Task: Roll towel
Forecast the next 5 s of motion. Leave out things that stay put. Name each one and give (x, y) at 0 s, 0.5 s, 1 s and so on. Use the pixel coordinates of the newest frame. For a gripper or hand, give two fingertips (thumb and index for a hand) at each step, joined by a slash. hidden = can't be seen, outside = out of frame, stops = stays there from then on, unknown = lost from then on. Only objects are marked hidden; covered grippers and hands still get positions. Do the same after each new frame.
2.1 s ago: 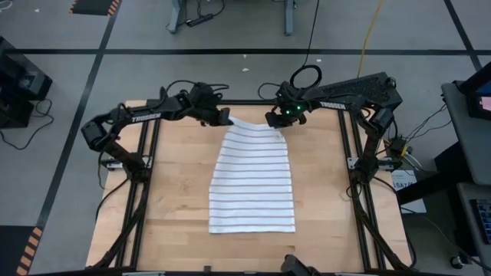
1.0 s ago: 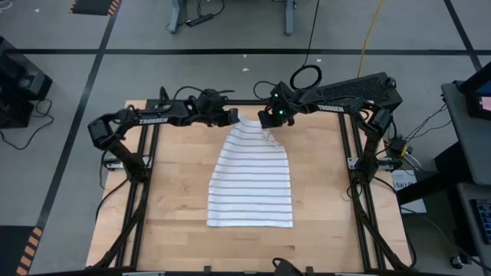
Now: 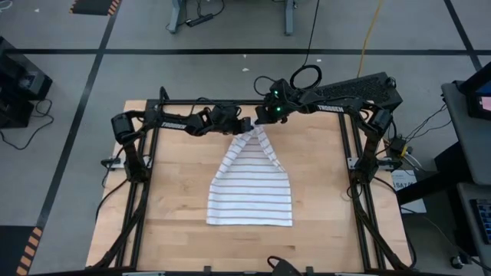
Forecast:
white striped towel: (250, 179) (250, 179) (250, 179) (250, 179) (250, 179) (249, 179) (250, 178) (251, 176) (251, 176) (251, 173) (256, 169)
robot's left gripper: (252, 128)/(253, 128) (255, 126)/(255, 126) (254, 128)/(257, 126) (248, 126)/(252, 124) (247, 136)/(253, 141) (250, 138)/(256, 143) (256, 127)/(256, 127) (253, 141)/(257, 148) (250, 147)/(252, 150) (249, 134)/(249, 135) (258, 117)/(258, 117)
robot's right gripper: (255, 123)/(255, 123) (257, 125)/(257, 125) (257, 124)/(257, 124) (259, 125)/(259, 125) (259, 126)/(259, 126) (261, 127)/(261, 127) (267, 120)/(267, 120) (270, 118)/(270, 118) stops

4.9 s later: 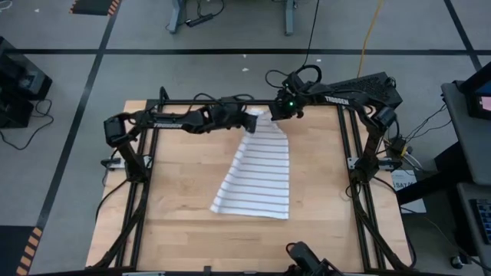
white striped towel: (256, 169) (254, 168) (248, 166) (236, 163) (242, 159) (242, 156) stops
robot's left gripper: (256, 117)/(256, 117) (258, 117)/(258, 117) (230, 119)/(230, 119) (219, 120)/(219, 120) (234, 112)/(234, 112) (232, 112)/(232, 112) (224, 109)/(224, 109) (222, 113)/(222, 113) (220, 110)/(220, 110) (201, 128)/(209, 131) (200, 160)/(208, 164)
robot's right gripper: (272, 120)/(272, 120) (275, 117)/(276, 117) (258, 123)/(258, 123) (250, 123)/(250, 123) (266, 111)/(266, 111) (273, 104)/(273, 104) (277, 107)/(277, 107) stops

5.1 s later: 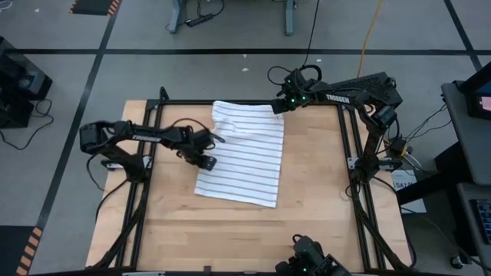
white striped towel: (242, 153) (242, 164) (242, 166) (242, 166) (242, 166) (242, 166) (243, 166) (243, 165) (244, 165) stops
robot's left gripper: (201, 165)/(207, 167) (201, 187)/(202, 187) (198, 183)/(207, 186) (196, 135)/(204, 134) (209, 124)/(216, 123) (207, 114)/(214, 113) (211, 120)/(216, 120) (217, 118)/(217, 118) (226, 121)/(226, 121) (236, 112)/(236, 112) (242, 115)/(242, 115)
robot's right gripper: (278, 109)/(278, 109) (280, 113)/(280, 113) (278, 117)/(278, 117) (280, 115)/(280, 115) (280, 115)/(280, 115) (280, 116)/(280, 116) (281, 115)/(281, 115) (283, 117)/(285, 116) (278, 112)/(284, 108) (260, 110)/(264, 106) (255, 104)/(261, 102)

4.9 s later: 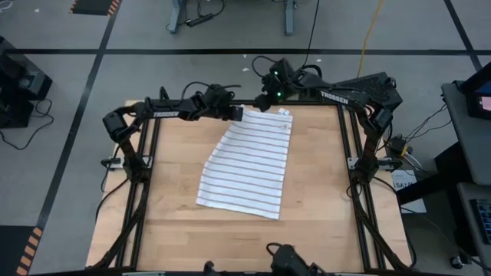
robot's left gripper: (241, 114)/(242, 114) (247, 110)/(247, 110) (252, 116)/(252, 116) (256, 120)/(256, 120) (257, 122)/(257, 122) (257, 123)/(257, 123) (257, 123)/(257, 123) (257, 124)/(257, 124) (245, 127)/(250, 129) (200, 162)/(208, 165) (194, 187)/(203, 188)
robot's right gripper: (254, 105)/(259, 102) (254, 106)/(260, 107) (256, 106)/(260, 101) (260, 115)/(258, 107) (256, 118)/(253, 109) (258, 119)/(255, 112) (258, 123)/(254, 115) (255, 120)/(254, 119) stops

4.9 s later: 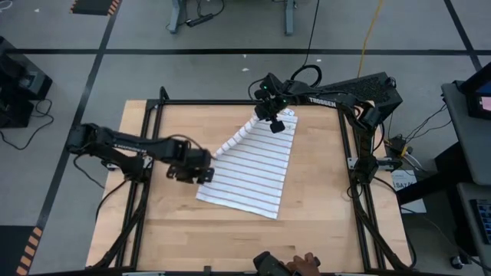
white striped towel: (250, 166) (250, 166) (249, 166) (246, 167) (243, 167) (243, 164) (247, 156) (254, 146) (260, 137) stops
hand on the right: (289, 264)/(308, 255) (290, 266)/(309, 256) (291, 267)/(310, 257) (299, 269)/(315, 263) outside outside outside outside outside outside outside
robot's left gripper: (193, 182)/(203, 183) (194, 191)/(203, 192) (199, 195)/(207, 196) (194, 192)/(195, 192) (188, 185)/(188, 185) (187, 164)/(188, 164) (196, 136)/(196, 137) (209, 125)/(209, 125) (210, 115)/(211, 115) (205, 118)/(207, 122) (207, 120)/(207, 120)
robot's right gripper: (257, 120)/(257, 120) (258, 120)/(258, 120) (258, 120)/(258, 120) (261, 122)/(261, 122) (266, 127)/(266, 127) (273, 131)/(273, 131) (284, 125)/(284, 125) (296, 113)/(296, 113) (299, 97)/(299, 97) stops

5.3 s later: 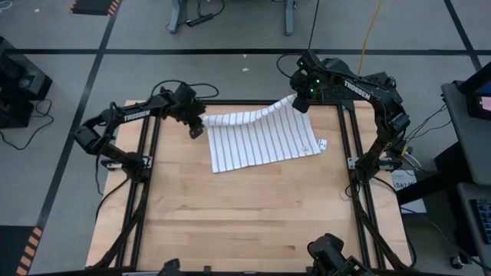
white striped towel: (263, 137) (263, 137) (263, 137) (263, 138) (264, 139) (265, 140) (260, 134) (258, 134) (256, 134) stops
robot's left gripper: (202, 122)/(204, 127) (206, 118)/(207, 126) (207, 123)/(208, 124) (207, 112)/(207, 112) (213, 130)/(213, 131) (214, 126)/(214, 126) (205, 108)/(206, 108) (205, 107)/(205, 107) (201, 111)/(201, 111) (199, 105)/(199, 105) (204, 119)/(204, 119)
robot's right gripper: (298, 99)/(298, 99) (298, 99)/(298, 99) (298, 99)/(298, 99) (300, 101)/(300, 101) (311, 114)/(311, 114) (302, 110)/(302, 110) (308, 107)/(308, 107) (308, 108)/(308, 108) (305, 110)/(305, 110) (294, 103)/(294, 103) (301, 115)/(301, 115)

